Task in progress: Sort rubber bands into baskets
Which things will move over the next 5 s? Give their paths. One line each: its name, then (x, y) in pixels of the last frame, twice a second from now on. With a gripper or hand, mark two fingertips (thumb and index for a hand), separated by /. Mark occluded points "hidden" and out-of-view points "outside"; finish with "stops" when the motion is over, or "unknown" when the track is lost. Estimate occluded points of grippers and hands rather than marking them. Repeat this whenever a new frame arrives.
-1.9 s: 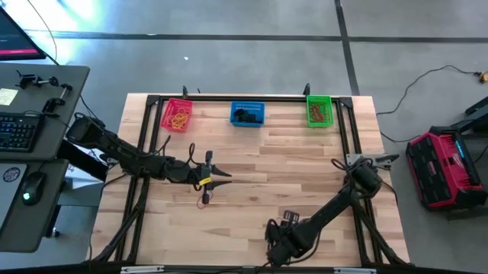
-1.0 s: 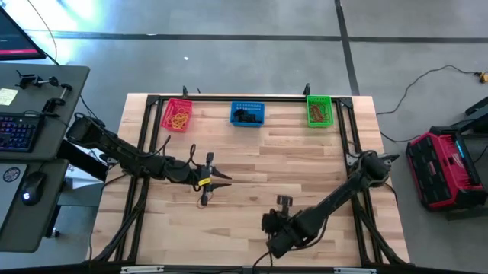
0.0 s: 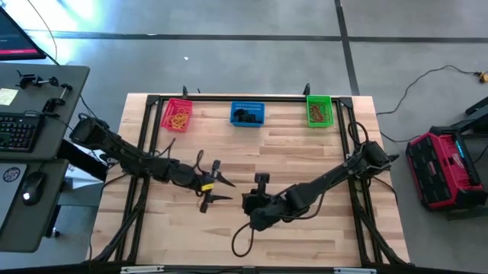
yellow rubber band: (242, 195) (241, 195) (241, 194) (233, 177) (223, 155) hidden hidden hidden hidden (179, 116) (179, 116)
robot's left gripper: (235, 187)/(232, 198) (243, 192)/(240, 202) (241, 195)/(241, 195) (238, 183)/(238, 183) (219, 144)/(219, 144) (182, 109)/(182, 109) (176, 108)/(176, 108) (176, 111)/(179, 113) (184, 109)/(190, 114) (206, 153)/(205, 160) (199, 192)/(197, 198)
robot's right gripper: (244, 194)/(244, 194) (242, 195)/(242, 195) (242, 196)/(242, 196) (241, 192)/(242, 186) (252, 186)/(253, 185) (254, 186)/(254, 186) (254, 187)/(254, 186) (254, 187)/(254, 187) (254, 189)/(254, 189) (253, 191)/(253, 191) (249, 200)/(249, 200)

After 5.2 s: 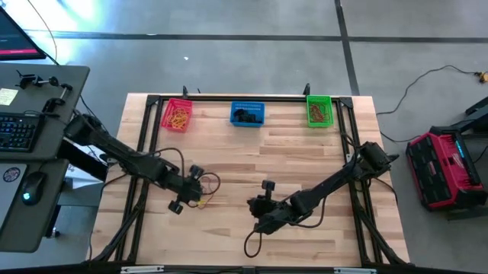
red rubber band: (205, 193) (205, 193) (205, 193) (209, 191) (218, 187) (228, 183) (232, 182) (233, 182) (233, 183) hidden hidden
robot's left gripper: (200, 193)/(197, 198) (202, 187)/(200, 192) (203, 184)/(202, 187) (203, 185)/(203, 186) (215, 180)/(215, 180) (226, 177)/(226, 177) (232, 177)/(232, 177) (234, 179)/(234, 181) (233, 170)/(233, 176) stops
robot's right gripper: (248, 201)/(248, 201) (246, 200)/(246, 200) (246, 200)/(246, 200) (246, 200)/(246, 200) (240, 198)/(241, 198) (231, 189)/(235, 181) (228, 181)/(232, 173) (229, 179)/(229, 179) (235, 174)/(235, 174) (266, 134)/(266, 134) (303, 105)/(303, 105)

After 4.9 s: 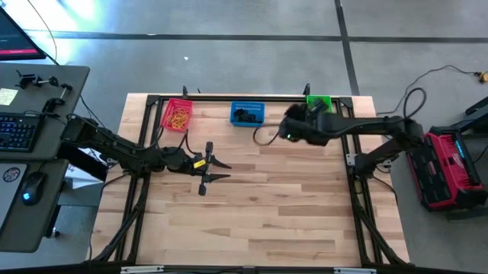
robot's left gripper: (232, 169)/(231, 176) (232, 170)/(231, 176) (232, 167)/(231, 173) (232, 166)/(231, 172) (232, 166)/(231, 172) (232, 166)/(231, 172) (232, 166)/(231, 172) (232, 166)/(231, 172) (232, 167)/(231, 174) (232, 168)/(231, 174) (232, 162)/(232, 166)
robot's right gripper: (296, 110)/(296, 110) (318, 102)/(318, 102) (321, 103)/(321, 103) (319, 105)/(321, 104) (318, 109)/(325, 107) (318, 105)/(325, 104) (315, 108)/(322, 107) (314, 114)/(321, 112) (314, 117)/(320, 115) (318, 110)/(325, 108) (317, 115)/(317, 115)

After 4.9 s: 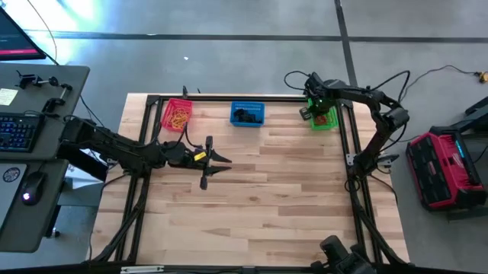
robot's left gripper: (232, 163)/(232, 168) (228, 155)/(228, 155) (227, 154)/(227, 154) (224, 152)/(224, 152) (210, 147)/(210, 147) (205, 145)/(205, 145) (204, 145)/(204, 145) (193, 146)/(193, 146) (189, 147)/(189, 147) (192, 144)/(192, 144) (191, 143)/(191, 143)
robot's right gripper: (317, 114)/(317, 114) (318, 101)/(318, 101) (289, 114)/(289, 114) (277, 128)/(277, 128) (274, 137)/(274, 137) (277, 143)/(277, 143) (293, 147)/(293, 147) (297, 147)/(297, 147) (302, 146)/(302, 146) stops

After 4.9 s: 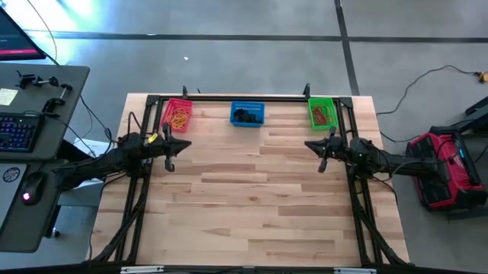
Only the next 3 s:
human hand: outside outside outside outside (46, 205)/(29, 188) (44, 198)/(34, 182) (43, 195)/(35, 180)

